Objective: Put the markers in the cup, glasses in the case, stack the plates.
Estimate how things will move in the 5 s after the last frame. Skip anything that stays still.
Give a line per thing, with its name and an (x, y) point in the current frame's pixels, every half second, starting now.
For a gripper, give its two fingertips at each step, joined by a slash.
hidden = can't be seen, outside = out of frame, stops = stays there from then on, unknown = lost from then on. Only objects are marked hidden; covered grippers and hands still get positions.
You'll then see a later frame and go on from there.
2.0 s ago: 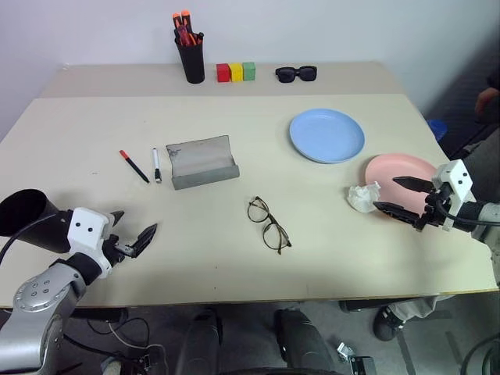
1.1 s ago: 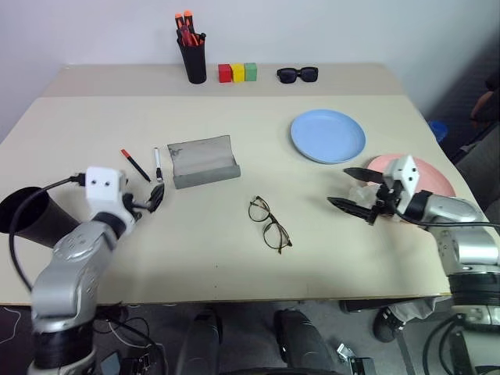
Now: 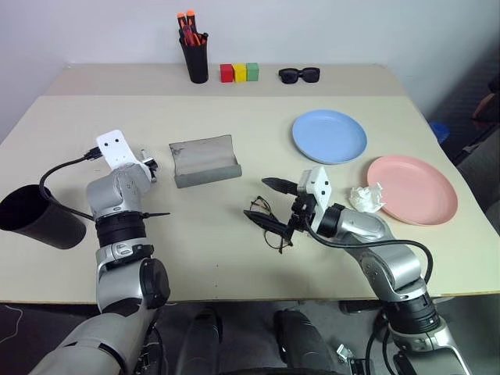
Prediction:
black marker with red cap: hidden hidden hidden hidden (112, 117) hidden hidden hidden (41, 211) (37, 214) (37, 214)
white marker with black cap: (149, 166) (149, 166) (161, 161) stops
left gripper: (119, 166)/(152, 161) (116, 166)/(145, 156) (125, 165)/(138, 160) (129, 164)/(134, 162) (91, 129)/(97, 127) (11, 156)/(17, 153) (20, 201)/(27, 197) (30, 207)/(37, 203) (20, 211)/(42, 194) (67, 133)/(106, 127) (131, 159)/(165, 155)
right gripper: (261, 180)/(243, 211) (262, 181)/(244, 212) (262, 180)/(245, 211) (262, 177)/(244, 209) (259, 173)/(242, 205) (247, 155)/(231, 189) (234, 154)/(223, 191) stops

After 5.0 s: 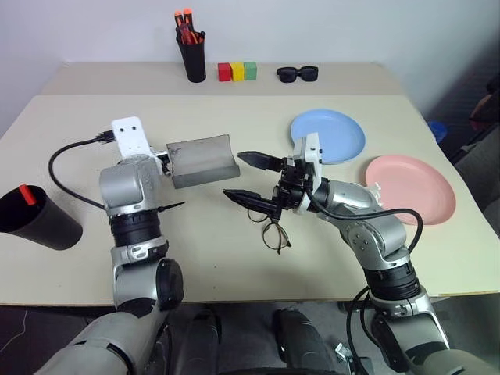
gray glasses case: (203, 162) (196, 162) (187, 159) (184, 153) (192, 165) (191, 165) (188, 166) (186, 169) (185, 170) (186, 170) (191, 170)
left gripper: (131, 159)/(165, 155) (139, 163)/(165, 159) (143, 163)/(159, 159) (144, 162)/(155, 158) (135, 165)/(167, 160) (134, 166)/(164, 160) (136, 166)/(157, 160) (132, 164)/(160, 158) (125, 163)/(154, 155) (136, 163)/(160, 158) (144, 163)/(167, 160)
right gripper: (237, 154)/(223, 191) (239, 158)/(225, 195) (243, 163)/(228, 198) (249, 169)/(234, 202) (252, 172)/(237, 204) (259, 176)/(245, 207) stops

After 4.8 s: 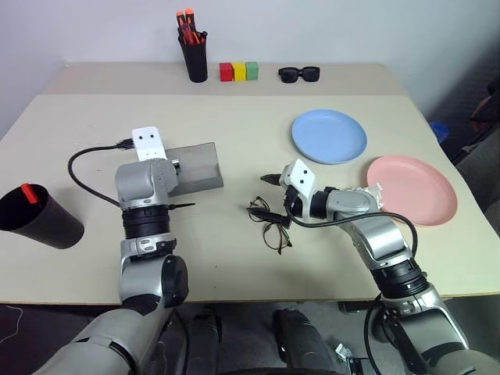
white marker with black cap: hidden hidden (167, 158) hidden hidden hidden (11, 69) hidden hidden hidden hidden
gray glasses case: (187, 170) (195, 170) (200, 170) (191, 173) stops
left gripper: (146, 163)/(167, 160) (140, 162)/(168, 159) (138, 162)/(170, 159) (153, 164)/(161, 162) (106, 138)/(113, 136) (58, 113)/(66, 110) (14, 121)/(18, 118) (4, 200)/(8, 196) (11, 216)/(17, 211) (5, 213)/(19, 199) (32, 163)/(64, 156)
right gripper: (259, 177)/(245, 208) (259, 178)/(245, 208) (259, 178)/(245, 209) (259, 178)/(245, 209) (258, 178)/(244, 209) (258, 179)/(244, 209) (253, 171)/(239, 203) (233, 159)/(223, 197) (226, 164)/(217, 203) stops

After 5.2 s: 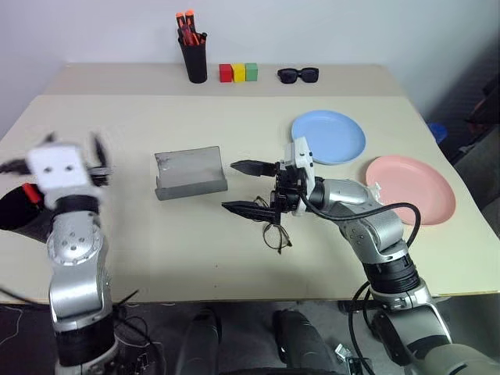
gray glasses case: (191, 173) (190, 173) (190, 174) (198, 195) (206, 191) (208, 191) (205, 187) stops
round-framed eyeglasses: (269, 224) (269, 224) (269, 224) (269, 224) (269, 224) (269, 224) (267, 223) (265, 221) (261, 212) (244, 172) (203, 184)
left gripper: (54, 132)/(95, 134) (133, 157)/(167, 170) (182, 184)/(196, 202) (193, 213)/(198, 221) (200, 209)/(205, 216) (205, 195)/(207, 220) (202, 198)/(208, 224) (200, 216)/(210, 243) (194, 226)/(207, 252) (167, 217)/(187, 236) (152, 224)/(174, 239)
right gripper: (230, 165)/(221, 204) (251, 176)/(244, 214) (270, 191)/(264, 230) (270, 191)/(264, 230) (270, 194)/(264, 230) (284, 196)/(272, 223) (277, 202)/(267, 219) (269, 209)/(263, 219) (261, 206)/(258, 211) (244, 168)/(241, 174) (205, 180)/(202, 187)

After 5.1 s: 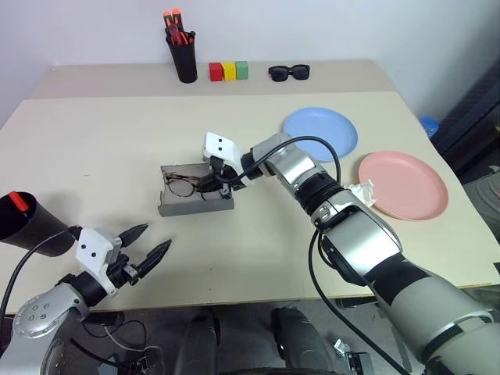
gray glasses case: (202, 187) (199, 189) (202, 189) (203, 190) (203, 194) (205, 202) stops
round-framed eyeglasses: (195, 186) (202, 193) (205, 196) (205, 196) (205, 196) hidden hidden hidden hidden hidden hidden
blue plate: (327, 136) (327, 136) (327, 136) (327, 136) (327, 136) (327, 136) (331, 133) (362, 122) (405, 140) (411, 184) (413, 187)
left gripper: (148, 225)/(172, 239) (151, 200)/(165, 208) (160, 166)/(164, 168) (188, 143)/(189, 147) (196, 162)/(197, 166) (202, 169)/(204, 172) (215, 176)/(218, 180) (229, 185)/(231, 189) (241, 185)/(243, 188) (247, 186)/(250, 190) (246, 188)/(249, 192)
right gripper: (197, 183)/(195, 189) (209, 171)/(208, 188) (225, 163)/(224, 191) (263, 187)/(257, 217) (292, 175)/(280, 200) (306, 162)/(293, 179) (318, 156)/(309, 169) (348, 152)/(342, 160) (395, 165)/(388, 174) (390, 188)/(383, 205) (363, 189)/(357, 205)

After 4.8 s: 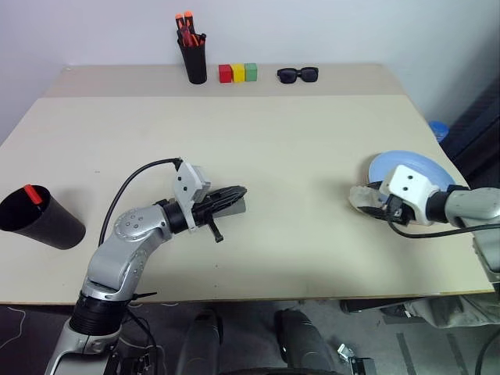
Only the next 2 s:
crumpled white tissue: (364, 197) (364, 197) (400, 161) (392, 191) (395, 195)
left gripper: (245, 187)/(247, 191) (249, 190)/(252, 194) (245, 189)/(248, 193) (227, 184)/(230, 187) (150, 195)/(153, 198)
right gripper: (366, 185)/(357, 207) (360, 195)/(356, 202) (396, 161)/(391, 168) (391, 145)/(377, 167) (341, 149)/(328, 169)

